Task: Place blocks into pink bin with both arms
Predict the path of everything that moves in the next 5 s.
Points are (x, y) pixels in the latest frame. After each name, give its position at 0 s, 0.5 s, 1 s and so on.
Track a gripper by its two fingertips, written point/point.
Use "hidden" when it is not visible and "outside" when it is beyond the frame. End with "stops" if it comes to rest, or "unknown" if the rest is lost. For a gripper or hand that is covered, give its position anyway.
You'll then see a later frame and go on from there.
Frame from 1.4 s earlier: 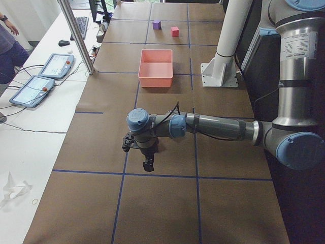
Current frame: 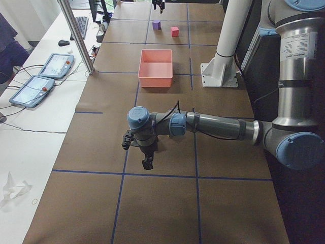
purple block: (157, 25) (157, 25) (157, 25) (157, 25) (157, 25) (157, 25) (157, 28) (157, 32) (160, 45) (161, 55) (161, 65)
robot's left gripper: (152, 168)/(156, 152) (152, 168)/(156, 152) (152, 168)/(157, 152) (152, 168)/(156, 151) (152, 167)/(156, 151) (152, 167)/(157, 151) (152, 166)/(156, 150) (149, 161)/(155, 145) (141, 150)/(148, 135) (135, 143)/(144, 130) (137, 139)/(147, 128)
robot's right gripper: (162, 14)/(156, 10) (163, 20)/(156, 18) (160, 22)/(153, 20) (160, 23)/(153, 21) (162, 26)/(155, 24) (161, 27)/(156, 25) (158, 27)/(155, 24) (158, 36)/(158, 34) (161, 51)/(163, 48) (162, 60)/(165, 54) (163, 56)/(164, 49)

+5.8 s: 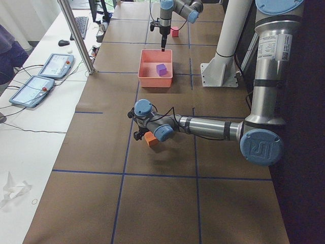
orange block: (151, 138) (152, 139) (153, 139) (155, 137) (153, 128) (142, 98) (143, 83) (155, 79) (164, 75) (162, 75) (161, 75)
robot's left gripper: (141, 139)/(153, 130) (146, 140)/(158, 131) (150, 141)/(161, 133) (153, 141)/(161, 135) (146, 133)/(153, 128) (133, 106)/(139, 100) (142, 77)/(146, 72) (155, 68)/(158, 61) stops
robot's right gripper: (164, 52)/(165, 46) (164, 52)/(166, 45) (165, 51)/(166, 45) (165, 51)/(166, 45) (163, 49)/(164, 42) (162, 39)/(161, 33) (164, 27)/(161, 22) (168, 22)/(165, 17) (171, 25)/(168, 21) (174, 31)/(172, 26) (176, 32)/(174, 27)

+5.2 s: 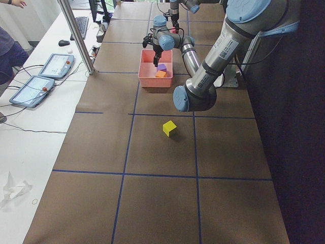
red block: (175, 32) (174, 32) (172, 32) (168, 36) (165, 46) (163, 55) (160, 63) stops
yellow block: (170, 129) (170, 129) (170, 129) (170, 129) (170, 129) (170, 129) (170, 129) (170, 129) (170, 129) (170, 128) (168, 122)
robot's left gripper: (156, 67)/(159, 59) (157, 68)/(160, 60) (157, 74)/(162, 66) (151, 88)/(159, 80) (147, 99)/(157, 92) (152, 112)/(163, 105) (159, 124)/(170, 115) (164, 130)/(174, 121) (166, 132)/(175, 123) (168, 134)/(177, 126) (168, 127)/(174, 122)
robot's right gripper: (178, 33)/(175, 28) (177, 35)/(175, 32) (174, 35)/(172, 32) (166, 39)/(166, 36) (164, 48)/(164, 44) (164, 54)/(166, 48) (166, 53)/(167, 46) (166, 52)/(167, 46) (167, 52)/(168, 45) (167, 51)/(168, 45) (163, 48)/(164, 41)

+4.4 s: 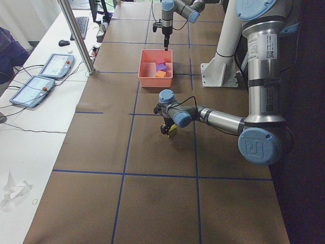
yellow block: (170, 129) (169, 123) (162, 105) (153, 80) (146, 64) (146, 71) stops
robot's left gripper: (167, 134)/(177, 126) (170, 129)/(176, 123) (153, 113)/(159, 108) (144, 81)/(148, 75) (148, 62)/(150, 57) (147, 65)/(150, 56) (134, 88)/(140, 78) (123, 128)/(132, 116) (139, 166)/(146, 150) (146, 176)/(151, 159) (146, 176)/(152, 159)
robot's right gripper: (167, 52)/(168, 45) (165, 49)/(165, 42) (159, 40)/(158, 33) (157, 24)/(154, 18) (158, 10)/(155, 6) (163, 3)/outside outside outside stops

